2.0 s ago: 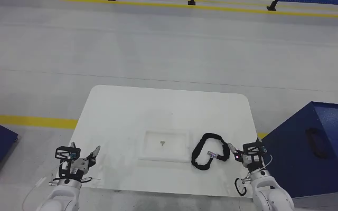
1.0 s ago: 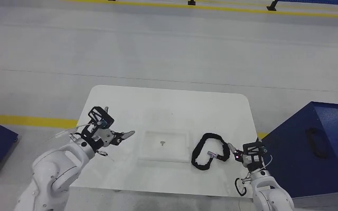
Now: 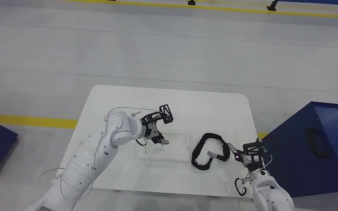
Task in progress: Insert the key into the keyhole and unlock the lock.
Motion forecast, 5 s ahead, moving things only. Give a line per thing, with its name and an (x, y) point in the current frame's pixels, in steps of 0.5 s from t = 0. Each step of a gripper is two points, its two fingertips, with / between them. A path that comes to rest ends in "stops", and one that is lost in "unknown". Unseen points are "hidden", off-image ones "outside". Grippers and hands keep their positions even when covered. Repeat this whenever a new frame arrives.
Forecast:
small metal key: (163, 143) hidden hidden hidden hidden hidden hidden hidden hidden hidden (181, 124)
robot's left gripper: (159, 116)/(169, 144) (163, 121)/(169, 150) (166, 133)/(170, 153) (163, 136)/(166, 150) (165, 139)/(166, 146) (163, 142)/(164, 146) (164, 144)/(164, 144) (164, 143)/(164, 144) (165, 142)/(165, 142) (171, 133)/(171, 133) (178, 124)/(178, 124)

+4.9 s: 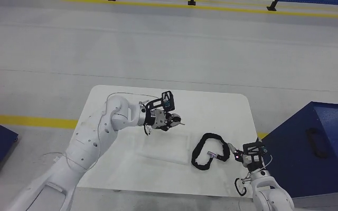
small metal key: (181, 123) (179, 125) (177, 127) stops
robot's left gripper: (181, 122)/(181, 123) (175, 127)/(175, 127) stops
robot's right gripper: (227, 144)/(258, 139) (227, 144)/(258, 139) (226, 144)/(257, 135) (218, 154)/(235, 132) (216, 166)/(227, 140) (219, 167)/(225, 146) (215, 166)/(218, 151) (214, 163)/(216, 154) (214, 155)/(214, 154) (219, 150)/(220, 149) (215, 146)/(215, 146)

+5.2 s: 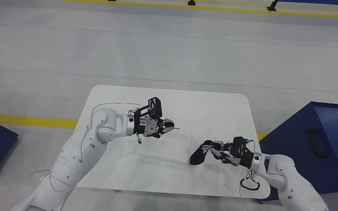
black sleeved chain lock: (206, 151) (204, 151) (202, 152) (202, 152) (202, 152) (202, 153) (206, 149) (219, 148) (222, 155) (218, 161) (217, 156)
robot's right gripper: (210, 147)/(210, 146) (205, 149)/(205, 148) (206, 153)/(206, 152) (206, 158)/(211, 146) (205, 159)/(209, 149) (207, 158)/(207, 158) (214, 149)/(214, 148) (231, 143)/(231, 142) (229, 142)/(229, 141) (225, 146)/(225, 146) (236, 138)/(237, 137)

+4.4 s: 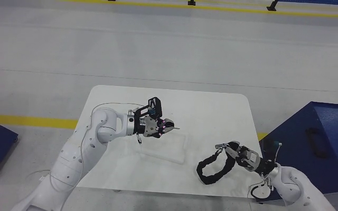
black sleeved chain lock: (218, 162) (217, 157) (215, 152) (215, 152) (215, 152) (215, 152) (215, 152) (217, 149) (219, 144) (232, 141) (228, 151)
robot's right gripper: (225, 146)/(225, 146) (233, 134)/(234, 134) (248, 137)/(249, 136) (230, 160)/(240, 134) (224, 174)/(233, 148) (221, 169)/(230, 149) (218, 164)/(223, 154) (220, 161)/(220, 160) (225, 147)/(225, 146) (243, 134)/(244, 133) (240, 140)/(241, 139)

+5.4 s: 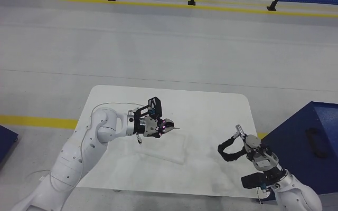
small metal key: (176, 128) (176, 128) (176, 128) (176, 128) (176, 128) (176, 128) (176, 128) (176, 128) (178, 129) (186, 131) (188, 130)
black sleeved chain lock: (236, 145) (238, 149) (232, 150) (249, 138) (240, 141) (238, 141) (232, 140) (227, 140) (223, 143) (213, 147) (212, 145)
robot's left gripper: (175, 127)/(175, 127) (175, 127)/(175, 127) (175, 127)/(175, 127) (175, 127)/(175, 127) (175, 127)/(175, 127) (175, 127)/(175, 127) (175, 127)/(175, 127) (175, 127)/(175, 127) (175, 125)/(176, 126) (185, 130)/(185, 130) (189, 129)/(189, 130)
robot's right gripper: (244, 137)/(244, 136) (245, 144)/(246, 145) (235, 149)/(236, 149) (273, 123)/(274, 123) (250, 125)/(251, 125) (247, 127)/(248, 126) (247, 127)/(248, 126) (233, 126)/(234, 125) (232, 125)/(233, 125) (215, 131)/(216, 131) (211, 134)/(212, 133)

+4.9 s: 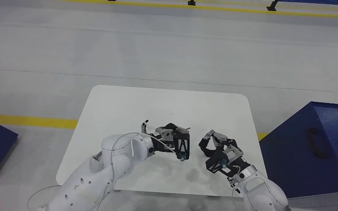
small metal key: (187, 129) (194, 135) (200, 141) (202, 142) (201, 141) (201, 141) (194, 135) (189, 130) stops
black sleeved chain lock: (213, 145) (209, 149) (204, 153) (203, 153) (203, 153) (203, 152) (213, 148) (218, 147) (208, 156) (215, 145) (220, 139)
robot's left gripper: (187, 130)/(187, 130) (191, 130)/(191, 131) (201, 143)/(201, 144) (202, 142)/(202, 143) (198, 140)/(198, 140) (196, 140)/(196, 140) (186, 128)/(186, 128) stops
robot's right gripper: (213, 133)/(214, 132) (205, 136)/(206, 136) (204, 139)/(204, 139) (205, 138)/(206, 138) (206, 138)/(206, 137) (206, 138)/(206, 137) (213, 140)/(214, 140) (218, 131)/(218, 130) (218, 138)/(218, 137) (223, 135)/(223, 134) (237, 109)/(236, 109)

